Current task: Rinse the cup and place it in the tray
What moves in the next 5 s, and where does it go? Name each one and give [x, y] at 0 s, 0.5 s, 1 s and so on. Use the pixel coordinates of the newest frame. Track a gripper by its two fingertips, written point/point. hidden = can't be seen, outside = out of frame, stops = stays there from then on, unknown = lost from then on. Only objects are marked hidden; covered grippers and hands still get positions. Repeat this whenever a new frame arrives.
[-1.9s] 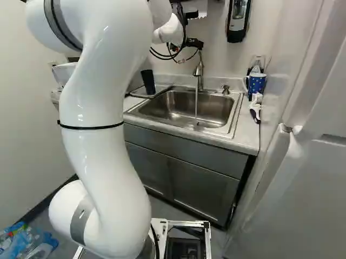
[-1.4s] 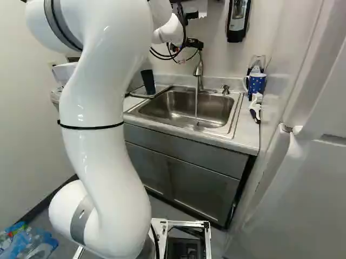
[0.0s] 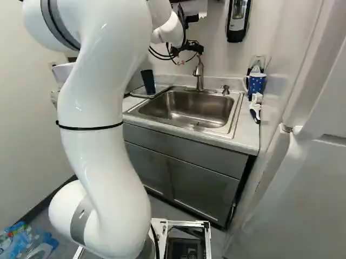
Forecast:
black robot gripper: [175, 52]/[201, 53] [172, 53]/[199, 53] [170, 54]/[196, 53] [167, 54]/[194, 52] [166, 60]/[194, 61] [165, 67]/[194, 70] [166, 72]/[194, 74] stops

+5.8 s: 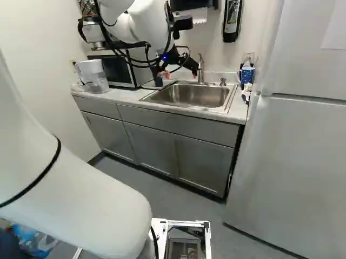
black robot gripper: [166, 74]/[195, 77] [166, 74]/[195, 77] [166, 74]/[195, 77] [166, 74]/[195, 77] [166, 74]/[194, 78] [165, 77]/[193, 80] [163, 82]/[191, 85] [159, 90]/[187, 93] [155, 98]/[183, 100] [151, 109]/[179, 111] [148, 119]/[176, 119]

